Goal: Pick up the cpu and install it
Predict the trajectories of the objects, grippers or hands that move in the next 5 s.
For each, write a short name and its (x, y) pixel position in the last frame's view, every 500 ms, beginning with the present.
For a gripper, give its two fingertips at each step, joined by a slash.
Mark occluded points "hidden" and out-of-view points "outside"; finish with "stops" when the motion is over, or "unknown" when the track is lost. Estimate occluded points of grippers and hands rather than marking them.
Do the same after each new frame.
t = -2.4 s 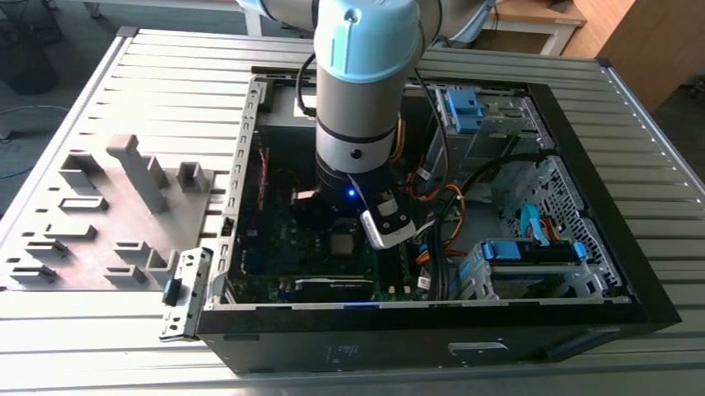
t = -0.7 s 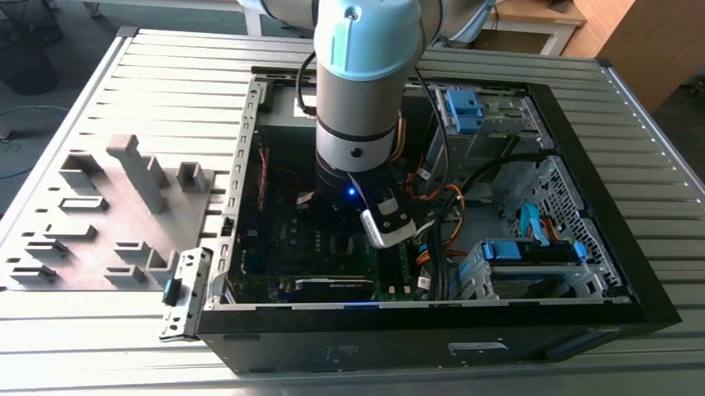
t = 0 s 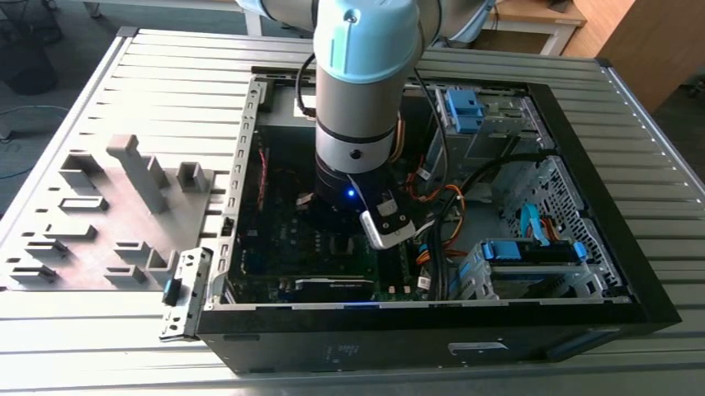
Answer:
gripper: (344, 243)/(344, 243) (344, 245)/(343, 245) (344, 245)/(343, 245) (344, 242)/(344, 242) (345, 238)/(344, 238) (345, 235)/(345, 235) (345, 234)/(345, 234) (345, 233)/(345, 233) (345, 233)/(345, 233) stops

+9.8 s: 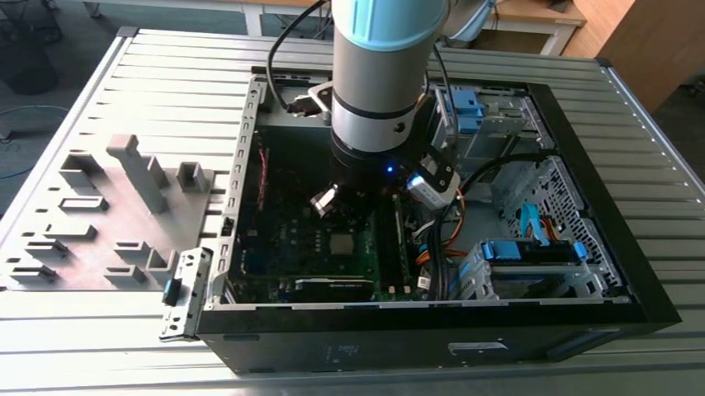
gripper: (358, 226)/(358, 226) (358, 226)/(358, 226) (360, 226)/(360, 226) (366, 226)/(366, 226) (370, 225)/(370, 225) (370, 224)/(370, 224) (371, 222)/(371, 223) (370, 218)/(370, 219) (370, 214)/(370, 214) stops

